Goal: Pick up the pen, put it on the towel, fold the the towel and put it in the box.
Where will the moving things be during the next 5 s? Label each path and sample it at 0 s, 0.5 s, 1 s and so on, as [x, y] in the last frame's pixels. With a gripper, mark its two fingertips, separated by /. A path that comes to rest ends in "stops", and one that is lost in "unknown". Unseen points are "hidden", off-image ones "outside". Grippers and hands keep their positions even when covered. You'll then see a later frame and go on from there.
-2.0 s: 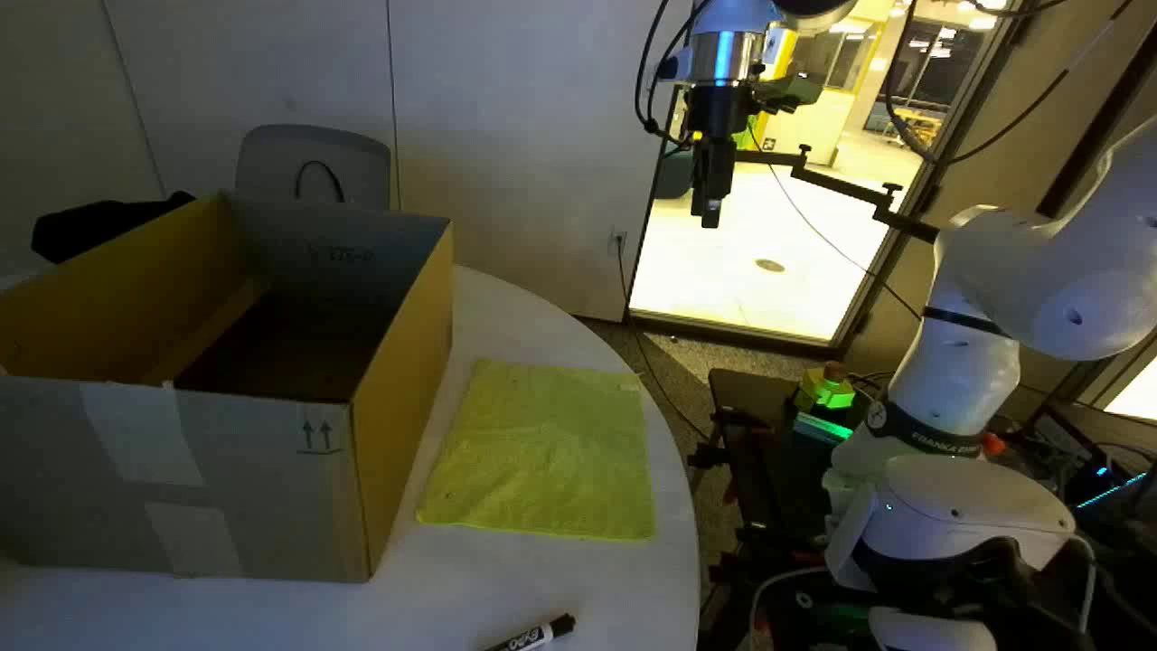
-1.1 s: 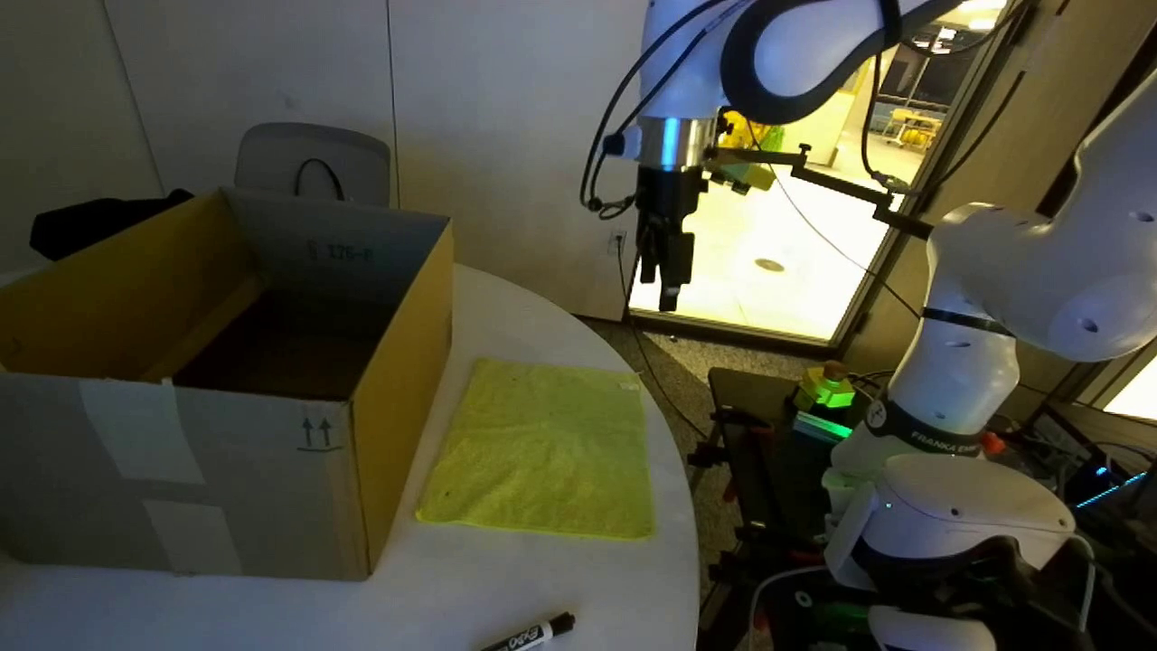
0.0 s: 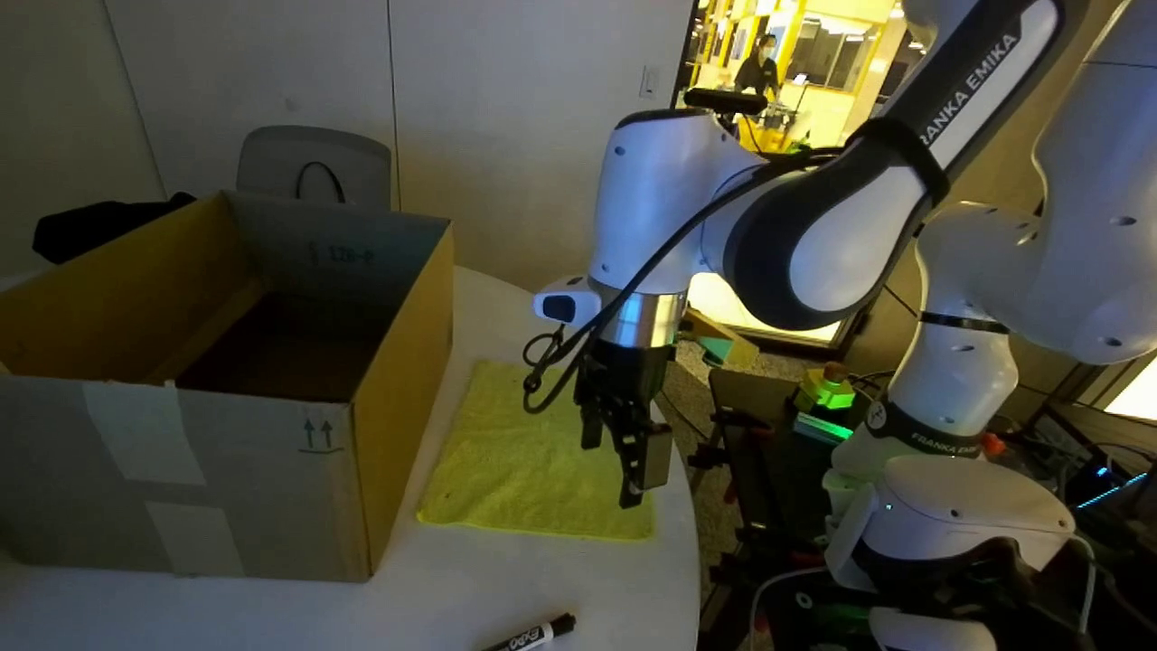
black marker pen: [528, 638] [528, 638] [528, 638] [528, 638] [528, 638] [528, 638] [528, 638] [528, 638] [520, 618] [526, 581] [521, 509]
gripper: [590, 444]/[627, 497] [573, 511]/[607, 574] [564, 588]/outside [571, 627]/outside outside [531, 647]/outside [492, 622]/outside [482, 592]/outside [494, 595]/[520, 632] [537, 553]/[547, 565] [530, 501]/[539, 513]

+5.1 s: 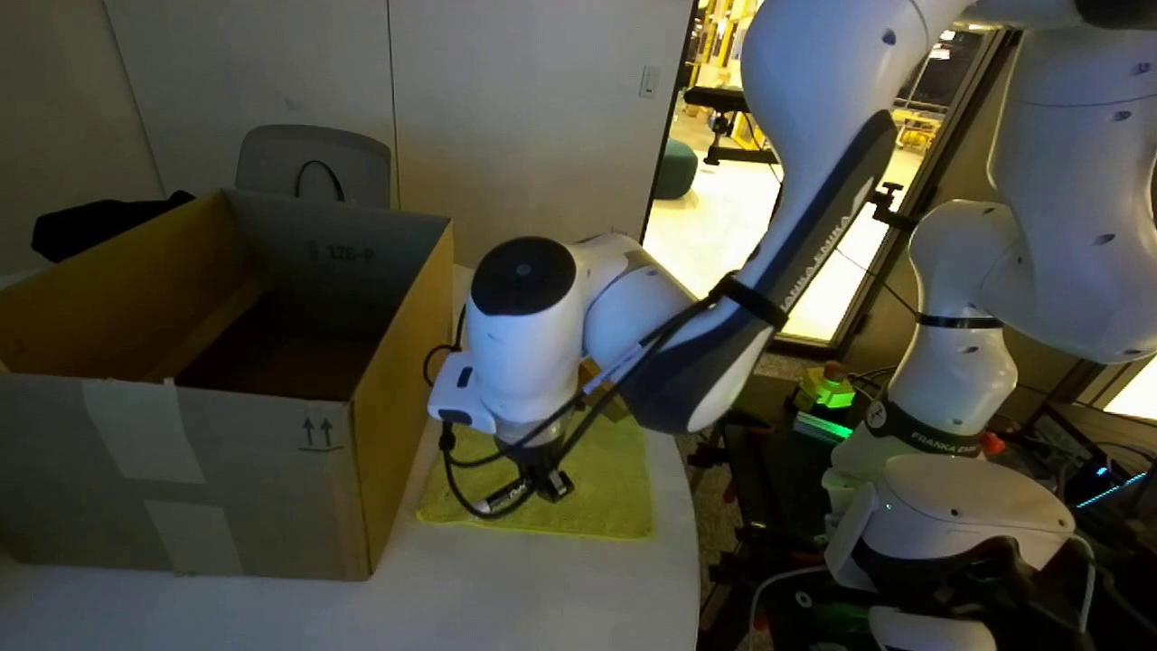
black marker pen: [519, 488] [534, 436] [537, 433] [539, 434] [539, 434] [539, 434] [539, 434] hidden hidden hidden [535, 438]
yellow towel: [544, 450] [544, 450] [542, 449] [541, 447] [541, 447] [541, 447] [541, 447] [541, 447] [540, 445] [539, 438] [539, 426]
gripper: [526, 474]/[534, 485] [546, 425]/[550, 435] [558, 436]/[558, 445] [554, 434]/[552, 444] [555, 415]/[550, 448] [540, 427]/[544, 471] [547, 472]/[562, 521] [552, 486]/[567, 534] [550, 491]/[562, 531] [544, 489]/[547, 500] [531, 431]/[531, 436]

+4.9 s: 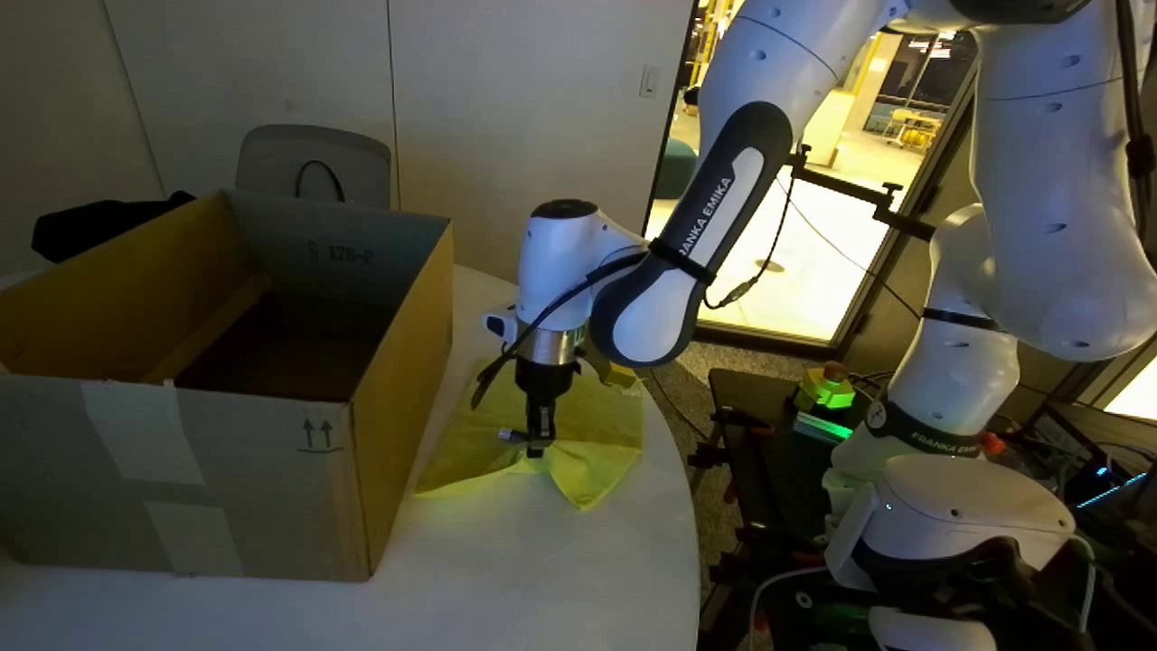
yellow towel: [539, 432] [539, 408] [550, 398] [550, 399] [550, 400] [550, 400] [550, 400] [549, 399] [548, 396] [551, 389] [554, 381]
gripper: [533, 450]/[534, 455] [538, 386]/[537, 389] [567, 364]/[564, 366] [584, 356]/[571, 369] [611, 355]/[603, 377] [629, 377]/[634, 403] [626, 389]/[633, 417] [620, 392]/[625, 423] [620, 404]/[622, 420] [630, 394]/[631, 397] [626, 350]/[626, 354]

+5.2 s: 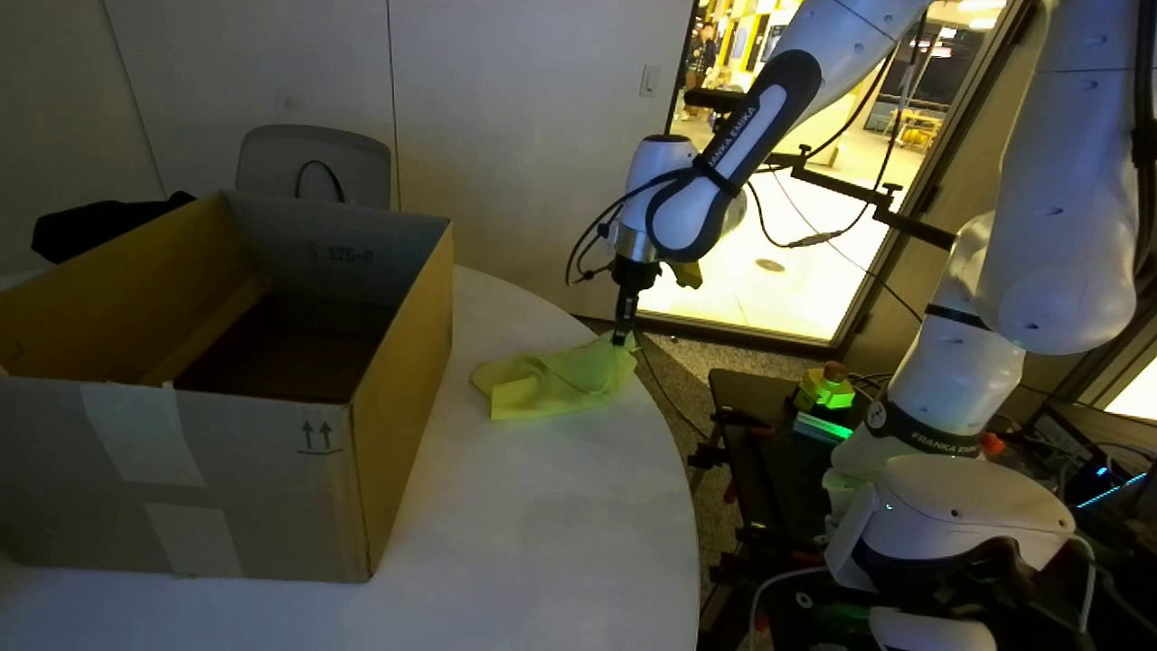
yellow towel: [555, 378] [545, 377] [526, 383] [522, 386] [534, 388] stops
gripper: [618, 340]/[618, 343] [583, 328]/[582, 331] [525, 343]/[523, 344] [499, 411]/[496, 414] [479, 427]/[476, 430] [508, 419]/[503, 434] [548, 365]/[546, 397] [568, 330]/[568, 358] [571, 354]/[574, 382] [567, 388]/[574, 420] [560, 393]/[564, 427]

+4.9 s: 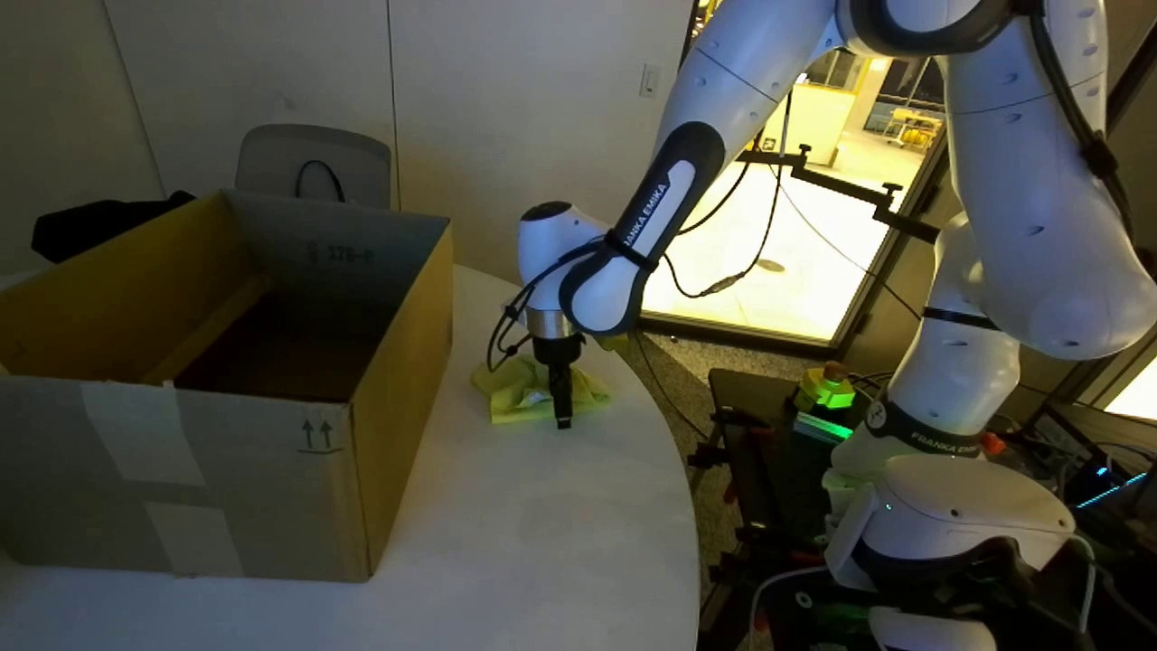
yellow towel: [539, 389] [539, 388] [540, 385] [536, 363] [497, 291] [458, 219] [369, 201] [338, 299] [345, 395] stops
gripper: [561, 392]/[565, 425] [559, 399]/[562, 425] [563, 404]/[563, 411] [571, 377]/[571, 382] [548, 287]/[548, 292] [482, 223]/[479, 226] [383, 206]/[378, 208] [334, 258]/[318, 268] [346, 251]/[312, 278] [433, 234]/[406, 259] [546, 179]/[530, 196]

